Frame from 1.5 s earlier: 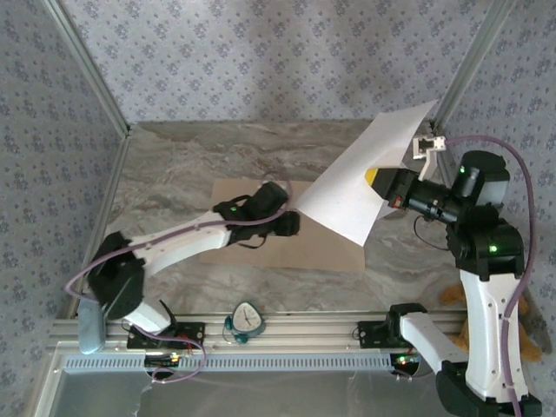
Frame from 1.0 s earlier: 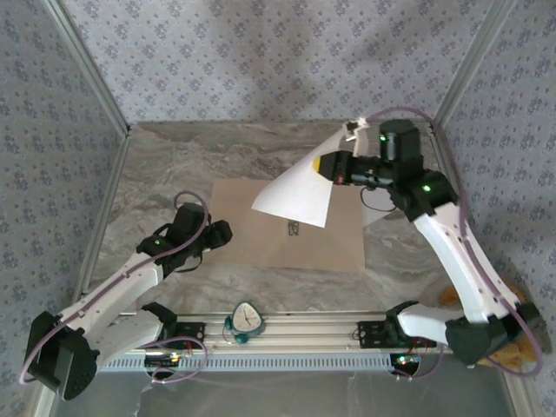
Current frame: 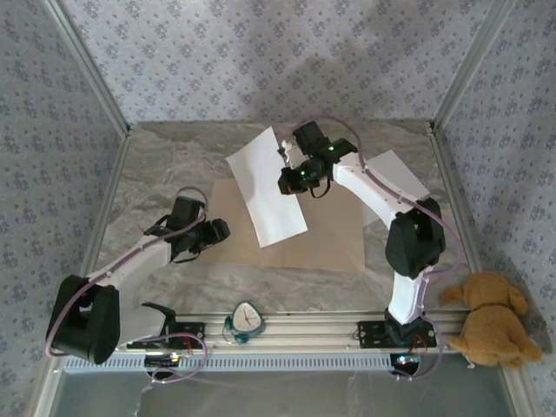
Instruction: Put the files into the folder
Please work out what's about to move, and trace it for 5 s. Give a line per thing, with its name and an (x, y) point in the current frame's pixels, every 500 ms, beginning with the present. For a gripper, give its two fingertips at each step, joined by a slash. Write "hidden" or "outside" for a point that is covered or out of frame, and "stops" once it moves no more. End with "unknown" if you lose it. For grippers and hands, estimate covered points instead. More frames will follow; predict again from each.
white paper sheet: (266, 186) (268, 189) (270, 193) (269, 195) (268, 197) (267, 199) (264, 203) (263, 205) (261, 208) (257, 211) (255, 217)
robot's right gripper: (282, 190)/(282, 190) (286, 191)/(287, 191) (285, 196)/(285, 196) (286, 199)/(286, 199) (285, 203)/(285, 202) (282, 204)/(282, 204) (280, 210)/(280, 210) (278, 211)/(278, 211) (276, 214)/(276, 214) (273, 217)/(273, 217) (272, 221)/(272, 221)

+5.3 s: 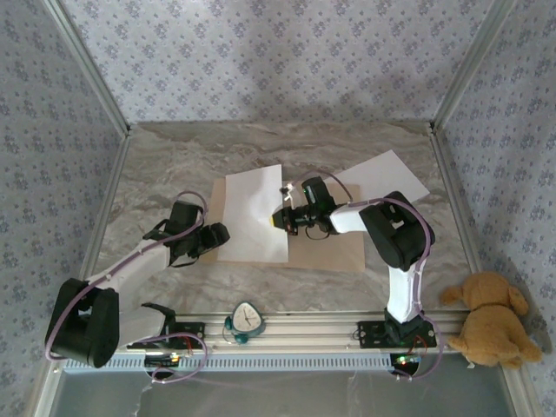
white paper sheet: (254, 216) (252, 214) (251, 215) (251, 213) (251, 210) (249, 212) (246, 214) (245, 216) stops
robot's right gripper: (271, 221)/(271, 221) (269, 218)/(269, 218) (267, 216)/(270, 215) (267, 216)/(268, 216) (268, 213)/(268, 213) (266, 216)/(266, 216) (262, 217)/(262, 217) (261, 220)/(261, 220) stops

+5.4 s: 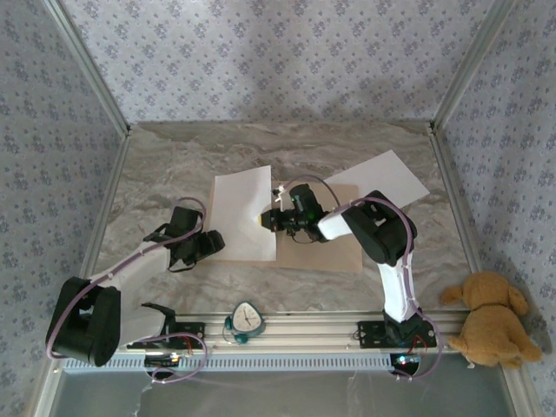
robot's left gripper: (201, 253)/(219, 244) (194, 253)/(214, 243) (194, 259)/(214, 249) (194, 259)/(214, 249) (194, 259)/(214, 249) (194, 259)/(214, 248) (191, 243)/(212, 234) (225, 209)/(249, 208) (234, 209)/(258, 211) (237, 214)/(259, 217) (236, 215)/(258, 217)
robot's right gripper: (260, 219)/(260, 219) (262, 218)/(262, 218) (257, 218)/(257, 218) (255, 219)/(255, 219) (254, 221)/(254, 221) (251, 222)/(258, 221) (264, 214)/(276, 210) (297, 214)/(310, 216) (301, 214)/(314, 217) stops

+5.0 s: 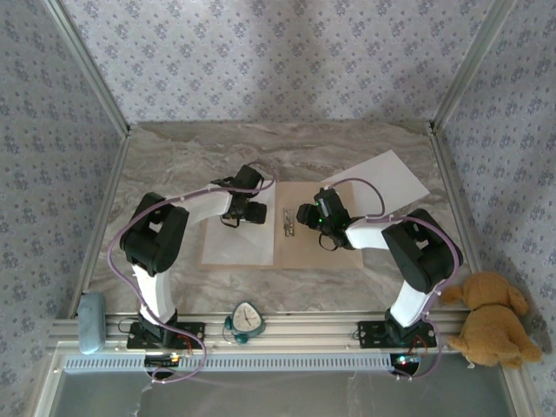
robot's left gripper: (236, 215)/(258, 217) (232, 217)/(254, 218) (233, 219)/(255, 221) (234, 219)/(256, 224) (235, 220)/(257, 225) (233, 220)/(256, 226) (233, 218)/(255, 225) (232, 219)/(260, 226) stops

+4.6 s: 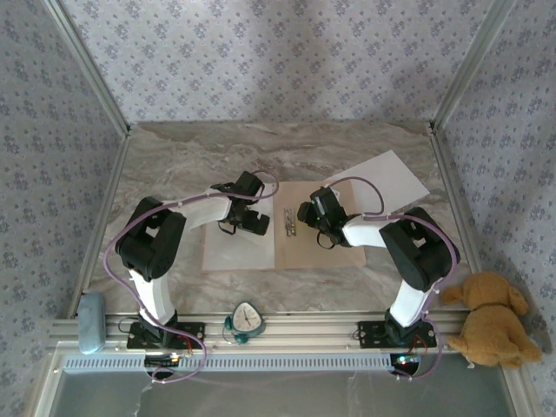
robot's left gripper: (233, 220)/(260, 228) (233, 220)/(260, 228) (231, 220)/(258, 228) (230, 221)/(257, 229) (231, 221)/(257, 230) (232, 222)/(258, 232) (233, 222)/(258, 232) (227, 219)/(254, 227) (219, 224)/(246, 229) stops

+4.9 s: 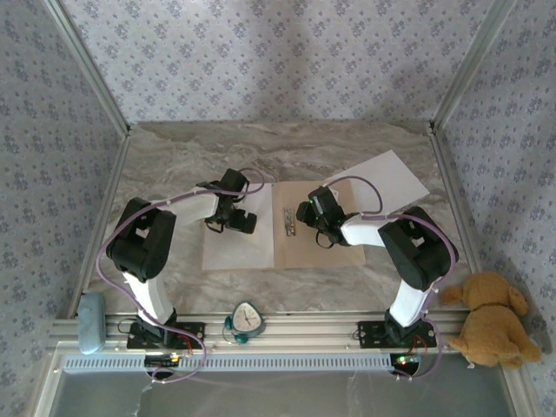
white paper sheet: (238, 226) (238, 226) (237, 226) (236, 227) (232, 228) (228, 229) (223, 231) (218, 234) stops
brown folder with metal clip: (281, 226) (281, 226) (281, 226) (280, 226) (276, 227) (271, 228) (266, 230) (261, 232) stops
robot's left gripper: (220, 221)/(248, 227) (220, 220)/(247, 227) (219, 221)/(247, 227) (215, 222)/(243, 228) (221, 218)/(249, 225) (224, 213)/(253, 216) (228, 223)/(250, 222) (252, 230)/(267, 230) (264, 238)/(272, 238) stops
robot's right gripper: (302, 211)/(315, 215) (302, 211)/(315, 215) (302, 211)/(315, 215) (301, 211)/(314, 215) (301, 211)/(314, 215) (297, 211)/(310, 216) (284, 218)/(296, 222) (291, 222)/(303, 225) (304, 233)/(315, 237) stops

